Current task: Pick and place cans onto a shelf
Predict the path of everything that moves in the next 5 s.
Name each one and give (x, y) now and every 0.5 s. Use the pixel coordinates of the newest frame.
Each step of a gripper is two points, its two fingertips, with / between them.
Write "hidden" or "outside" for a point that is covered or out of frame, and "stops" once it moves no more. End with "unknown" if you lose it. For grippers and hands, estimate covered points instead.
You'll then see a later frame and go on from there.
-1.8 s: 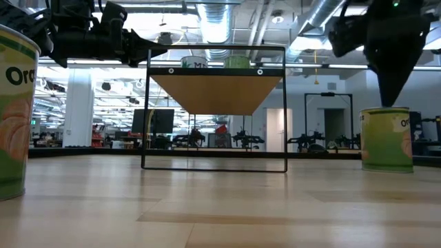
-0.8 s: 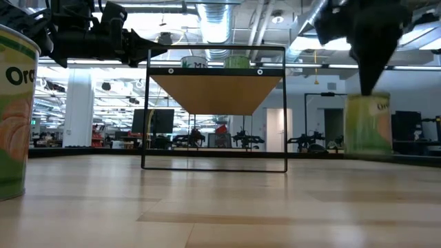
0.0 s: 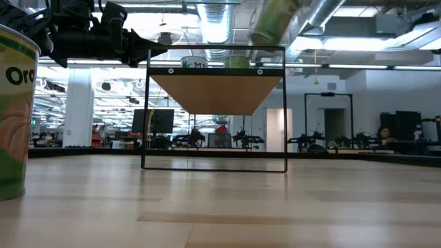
green oranges can: (274, 19) (245, 45) (248, 54) (248, 57) (247, 59) (247, 59) (247, 59) (243, 59) stops
robot's left gripper: (167, 48)/(167, 48) (167, 49)/(167, 49) (167, 49)/(167, 49) (167, 49)/(167, 48) (167, 49)/(167, 48) (167, 49)/(167, 49) (167, 49)/(167, 49) (167, 50)/(167, 49) (167, 51)/(167, 50) (170, 44)/(170, 43) (146, 65)/(145, 65)
robot's right gripper: outside (258, 23)/(258, 23) (259, 33)/(259, 33) (257, 37)/(255, 38) (250, 35)/(247, 35) (271, 24)/(270, 24) (268, 56)/(268, 56) (258, 65)/(257, 65) (278, 63)/(278, 63) (290, 59)/(289, 60) (294, 63)/(294, 63)

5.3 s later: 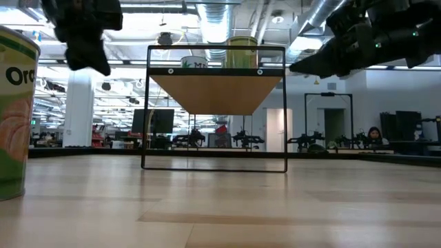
green oranges can: (14, 112) (14, 112) (14, 112) (14, 112) (13, 111) (12, 110) (12, 110) (13, 110) (31, 74) (114, 22) (174, 29)
robot's left gripper: (111, 73)/(111, 72) (72, 94)/(71, 86) (50, 85)/(39, 69) (25, 76)/(4, 49) (23, 76)/(3, 51) (17, 80)/(3, 63) (11, 58)/outside (8, 77)/outside (16, 56)/(16, 55) outside (162, 12)/(162, 12)
robot's right gripper: (291, 66)/(291, 66) (291, 70)/(291, 71) (291, 73)/(290, 73) stops

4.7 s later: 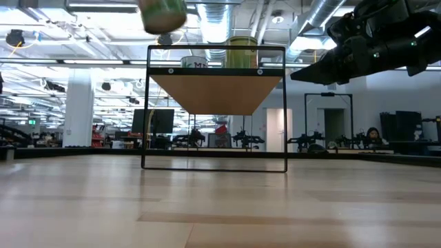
green oranges can: (161, 3) (182, 46) (185, 54) (189, 57) (191, 58) (192, 58) (192, 58) (196, 59) stops
robot's left gripper: outside (171, 33)/(171, 33) (174, 46)/(174, 46) (178, 46)/(180, 44) (172, 35)/(176, 31) (162, 30)/(162, 30) (171, 63)/(171, 63) (179, 70)/(179, 70) (163, 54)/(163, 54) (140, 58)/(140, 58) (127, 63)/(127, 63)
robot's right gripper: (292, 76)/(292, 76) (292, 76)/(292, 76) (292, 76)/(292, 76) (293, 75)/(292, 75) (293, 75)/(292, 75) (293, 75)/(293, 75) (293, 75)/(292, 75) (293, 75)/(292, 75) (292, 74)/(292, 74) (304, 60)/(303, 60) (305, 70)/(305, 70)

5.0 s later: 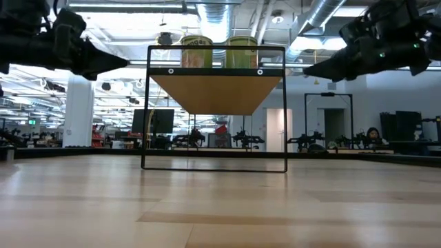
robot's left gripper: (127, 63)/(127, 63) (121, 65)/(121, 65) (123, 73)/(123, 73) (123, 67)/(123, 67) (123, 73)/(123, 73) stops
robot's right gripper: (305, 70)/(305, 70) (325, 72)/(325, 72) (336, 77)/(336, 77) (336, 77)/(336, 78) (334, 89)/(334, 90) stops

